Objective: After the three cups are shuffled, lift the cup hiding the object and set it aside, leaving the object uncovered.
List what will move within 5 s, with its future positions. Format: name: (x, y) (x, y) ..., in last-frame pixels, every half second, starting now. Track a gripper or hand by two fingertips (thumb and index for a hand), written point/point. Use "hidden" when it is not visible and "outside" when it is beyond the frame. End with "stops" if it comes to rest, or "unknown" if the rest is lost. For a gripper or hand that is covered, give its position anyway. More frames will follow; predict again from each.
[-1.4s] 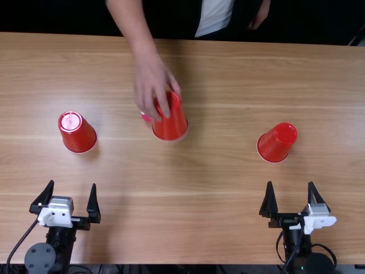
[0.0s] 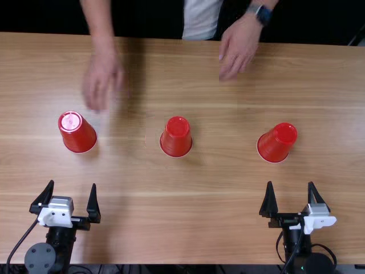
red plastic cup: (176, 138) (137, 131) (98, 124) (81, 130) (74, 134) (75, 132) (112, 118) (168, 119) (177, 141) stops
red plastic cup: (78, 132) (122, 143) (167, 154) (175, 146) (177, 139) (176, 140) (141, 144) (86, 141) (70, 134) stops
hand on the left: (119, 92)/(102, 110) (147, 112)/(137, 126) (175, 132)/(172, 142) (179, 107)/(181, 115) (153, 73)/(157, 82) (103, 71)/(100, 88) (116, 89)/(110, 107) (169, 92)/(170, 106) (160, 82)/(164, 98) (119, 27)/(116, 32) (121, 13)/(118, 12)
hand on the right: (221, 59)/(221, 79) (163, 72)/(157, 91) (106, 85)/(93, 103) (93, 81)/(82, 97) (139, 67)/(134, 81) (194, 77)/(193, 93) (145, 107)/(141, 130) (87, 97)/(81, 126) (113, 71)/(107, 94) (213, 32)/(217, 39) (250, 20)/(250, 24)

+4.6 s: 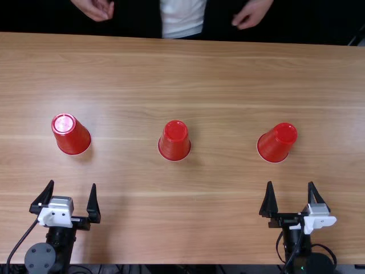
hand on the left: (111, 17)/(107, 18) (124, 12)/(121, 11) (114, 18)/(110, 21) (113, 27)/(109, 31) (123, 33)/(119, 35) (126, 32)/(123, 35) stops
hand on the right: (233, 24)/(240, 28) (254, 19)/(253, 23) (237, 22)/(238, 25) (234, 25)/(238, 27) (248, 33)/(252, 31) (253, 36)/(252, 32) (249, 34)/(249, 34) (243, 34)/(247, 34) stops
robot's left gripper: (55, 180)/(95, 184) (55, 180)/(94, 184) (35, 167)/(82, 171) (19, 168)/(69, 168) (24, 180)/(72, 178) (28, 180)/(74, 178) (27, 180)/(73, 177) (23, 180)/(70, 177) (23, 180)/(70, 178) (22, 184)/(70, 181) (25, 189)/(71, 186)
robot's right gripper: (270, 181)/(310, 181) (273, 180)/(313, 181) (289, 175)/(335, 176) (291, 163)/(339, 164) (281, 171)/(325, 171) (272, 169)/(315, 166) (232, 139)/(271, 127) (184, 132)/(218, 115) (164, 133)/(195, 115) (158, 135)/(187, 117) (157, 140)/(186, 122)

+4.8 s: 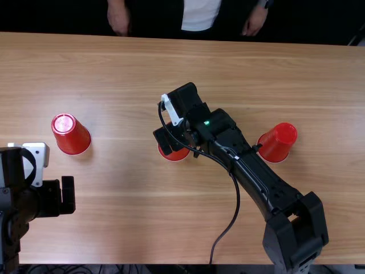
red plastic cup: (175, 141) (175, 141) (175, 141) (176, 130) (217, 139) (224, 151) (222, 152) (219, 150) stops
robot's left gripper: (24, 187)/(71, 184) (25, 189)/(71, 186) (25, 189)/(71, 186) (25, 188)/(71, 185) (31, 188)/(76, 186) (34, 186)/(79, 186) (34, 186)/(79, 186) (34, 186)/(79, 186) (34, 186)/(79, 186) (40, 185)/(84, 187) (37, 197)/(82, 199)
robot's right gripper: (157, 138)/(186, 121) (158, 142)/(185, 126) (163, 139)/(180, 129) (166, 129)/(185, 119) (211, 132)/(232, 126) (218, 151)/(238, 146) (215, 147)/(237, 142) (212, 146)/(241, 139) (229, 145)/(266, 138) (264, 167)/(305, 165) (282, 192)/(325, 193)

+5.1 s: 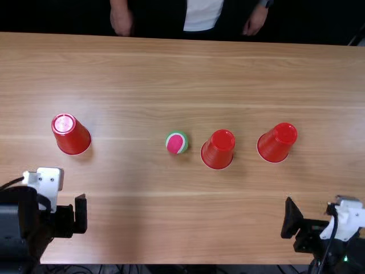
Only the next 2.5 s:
hand on the left: (131, 33)/(127, 37) (129, 34)/(125, 37) (126, 34)/(122, 37) (123, 34)/(119, 37) (129, 34)/(125, 38) (138, 34)/(135, 37)
hand on the right: (244, 34)/(248, 35) (243, 35)/(247, 36) (240, 37)/(244, 39) (237, 38)/(242, 40) (241, 34)/(249, 33) (251, 37)/(257, 38)
robot's left gripper: (39, 195)/(84, 196) (45, 202)/(87, 204) (54, 194)/(95, 198) (55, 178)/(96, 182) (58, 180)/(97, 184) (58, 180)/(98, 185)
robot's right gripper: (288, 197)/(331, 200) (287, 224)/(330, 227) (282, 220)/(324, 223) (293, 183)/(338, 185) (277, 180)/(317, 183) (278, 180)/(317, 182)

